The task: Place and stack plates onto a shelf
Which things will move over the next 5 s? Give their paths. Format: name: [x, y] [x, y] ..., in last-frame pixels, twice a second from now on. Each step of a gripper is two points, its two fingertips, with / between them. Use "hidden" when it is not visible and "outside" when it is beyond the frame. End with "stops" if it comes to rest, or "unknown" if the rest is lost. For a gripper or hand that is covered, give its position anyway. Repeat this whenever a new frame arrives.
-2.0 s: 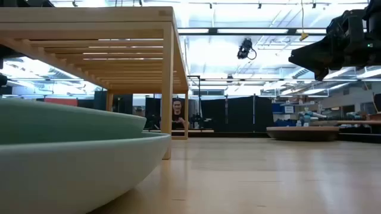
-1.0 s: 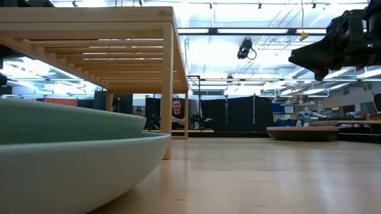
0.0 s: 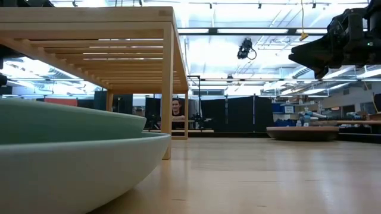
robot's right gripper: [290, 53]/[287, 59] [289, 36]/[289, 43] [274, 60]/[280, 63] [269, 79]/[276, 81] [270, 101]/[277, 101] [272, 120]/[278, 119] [277, 129]/[283, 128] [284, 133]/[290, 131] [286, 132]/[288, 132] [287, 132]/[288, 132] [287, 126]/[287, 126]

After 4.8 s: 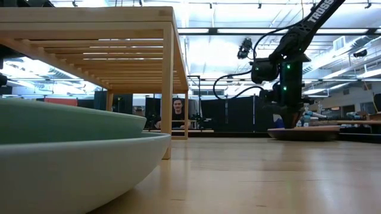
translucent orange plate: [302, 128] [293, 123] [264, 97] [224, 66] [199, 39] [178, 18] hidden hidden hidden hidden hidden
robot's right gripper: [289, 131]/[289, 131] [277, 114]/[277, 114] [252, 86]/[252, 86] [218, 51]/[218, 51] [188, 10]/[188, 10] [181, 1]/[181, 1] [156, 40]/[156, 40] [157, 51]/[157, 51] stops

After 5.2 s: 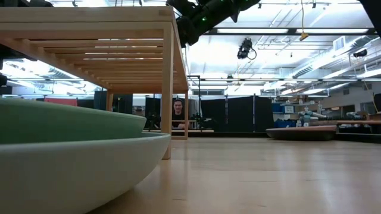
robot's left gripper: [100, 45]/[95, 40] [100, 45]/[95, 40] [100, 44]/[95, 38] [93, 16]/[88, 8] [78, 21]/[75, 13] [48, 50]/[44, 46] [39, 52]/[34, 48] [24, 77]/[18, 71] [34, 77]/[30, 72] [34, 90]/[36, 85] [35, 90]/[35, 85]
robot's right gripper: [157, 51]/[157, 51] [157, 51]/[157, 51] [157, 51]/[157, 51] [180, 30]/[180, 31] [213, 14]/[212, 16] [234, 21]/[232, 23] [241, 25]/[239, 27] [239, 25]/[238, 27] stops

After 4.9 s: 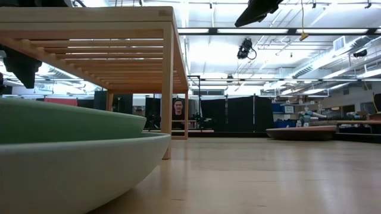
slatted wooden shelf: [101, 70] [101, 70] [101, 70] [102, 70] [106, 70] [111, 70] [112, 70] [115, 70] [119, 71] [123, 72] [124, 72]
robot's left gripper: [35, 90]/[36, 85] [36, 90]/[33, 84] [41, 92]/[32, 84] [56, 91]/[45, 84] [64, 96]/[56, 89] [58, 101]/[50, 97] [47, 102]/[43, 98] [49, 113]/[50, 107] [60, 113]/[62, 107] [63, 113]/[62, 107] [55, 114]/[54, 111]

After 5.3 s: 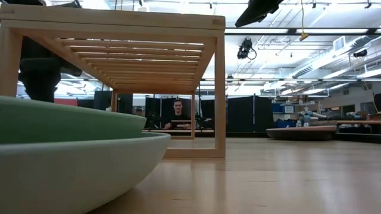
translucent pink plate: hidden hidden hidden hidden hidden hidden hidden [55, 95] [66, 73] hidden hidden
robot's left gripper: [54, 118]/[56, 117] [47, 141]/[49, 140] [46, 141]/[52, 140] [47, 141]/[51, 140] [48, 141]/[49, 140] [51, 136]/[51, 135] [47, 108]/[47, 108] [52, 82]/[52, 82] [59, 55]/[59, 55] [69, 31]/[69, 31] [83, 17]/[83, 17]
robot's right gripper: [238, 24]/[236, 26] [238, 24]/[236, 26] [238, 24]/[237, 26] [238, 24]/[237, 26] [238, 24]/[237, 26] [238, 24]/[237, 26] [238, 24]/[237, 26] [238, 24]/[236, 26] [233, 36]/[231, 38] [228, 57]/[226, 59] [223, 80]/[220, 81]

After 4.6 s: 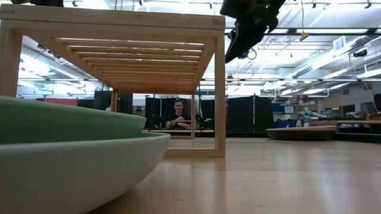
slatted wooden shelf: [124, 72] [124, 72] [122, 72] [119, 71] [115, 70] stops
robot's left gripper: [70, 27]/[70, 27] [88, 15]/[88, 15] [104, 23]/[105, 23] [122, 33]/[122, 33] [134, 49]/[135, 49] [136, 56]/[136, 56] [136, 56]/[137, 56] [136, 56]/[138, 56] [134, 57]/[139, 55] [134, 57]/[138, 54] [126, 34]/[129, 30]
robot's right gripper: [227, 62]/[225, 63] [222, 83]/[219, 84] [206, 70]/[203, 73] [205, 70]/[202, 72] [226, 56]/[223, 58] [233, 40]/[231, 41] [235, 44]/[235, 45] [236, 47]/[236, 48] [236, 47]/[236, 48] [236, 47]/[236, 48] [251, 59]/[250, 60]

